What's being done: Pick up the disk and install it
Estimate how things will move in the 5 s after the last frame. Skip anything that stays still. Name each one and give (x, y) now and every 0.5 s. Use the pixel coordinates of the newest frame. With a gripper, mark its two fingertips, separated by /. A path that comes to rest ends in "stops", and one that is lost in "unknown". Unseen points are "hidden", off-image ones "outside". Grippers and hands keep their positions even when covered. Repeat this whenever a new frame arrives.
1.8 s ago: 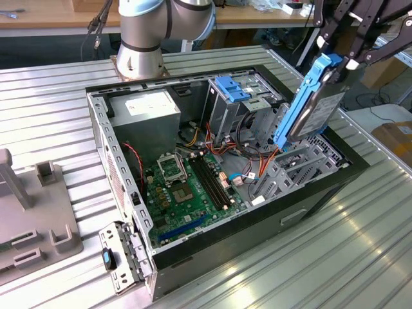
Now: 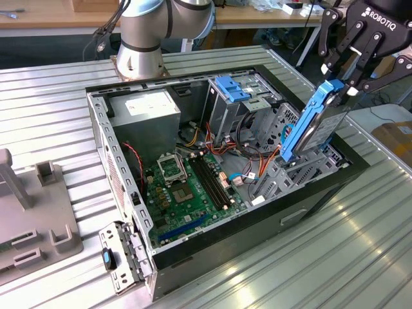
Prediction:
hard disk in blue caddy: (325, 119) (324, 122) (323, 125) (322, 127) (320, 130) (320, 131) (319, 132) (319, 133) (318, 135) (315, 138) (314, 141)
gripper: (325, 91)/(338, 102) (324, 93)/(337, 104) (322, 95)/(335, 107) (321, 98)/(334, 109) (319, 100)/(332, 111) (318, 102)/(331, 113) (318, 102)/(330, 114) (319, 104)/(332, 115) (318, 105)/(330, 117) (315, 110)/(327, 122) (314, 112)/(326, 123)

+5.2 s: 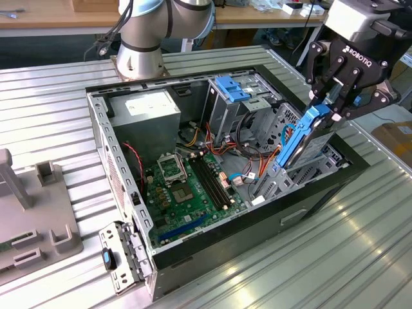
hard disk in blue caddy: (313, 142) (310, 147) (307, 151) (304, 155) (301, 160) (299, 162) (297, 164) (294, 168) (287, 176) stops
gripper: (313, 113)/(325, 124) (309, 119)/(320, 131) (305, 125)/(316, 136) (302, 130)/(313, 141) (299, 134)/(310, 145) (297, 138)/(307, 149) (295, 141)/(305, 152) (294, 140)/(306, 153) (294, 139)/(307, 153) (300, 137)/(313, 150) (302, 135)/(315, 148)

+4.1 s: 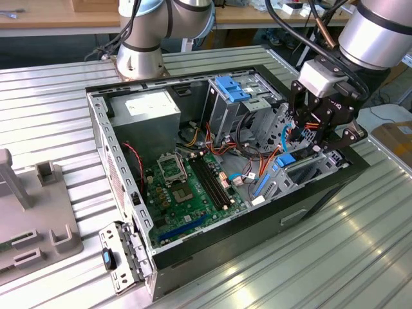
gripper: (295, 139)/(308, 153) (302, 136)/(315, 150) (302, 134)/(315, 148) (300, 133)/(313, 146) (299, 133)/(312, 146) (299, 133)/(312, 146) (300, 132)/(312, 145) (300, 131)/(313, 144) (302, 130)/(315, 142) (304, 129)/(317, 141) (308, 127)/(322, 139)

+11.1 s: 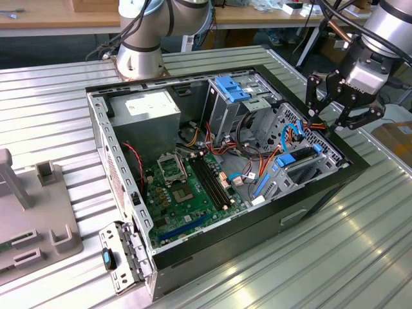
gripper: (312, 124)/(328, 133) (312, 123)/(329, 131) (312, 122)/(328, 131) (313, 122)/(329, 131) (316, 121)/(332, 128) (316, 121)/(333, 128) (318, 120)/(335, 127) stops

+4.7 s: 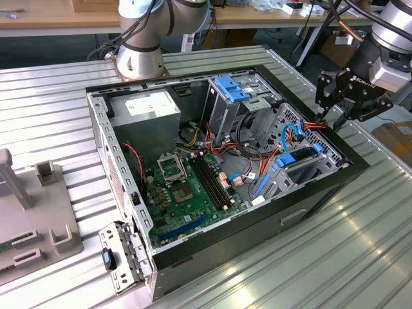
gripper: (320, 120)/(336, 126) (319, 121)/(335, 126) (319, 122)/(335, 126) (320, 123)/(336, 128) (320, 124)/(336, 128) (324, 125)/(333, 127) (325, 126)/(331, 127) (325, 126)/(331, 127) (325, 126)/(331, 127) (326, 126)/(329, 127) (328, 124)/(331, 125)

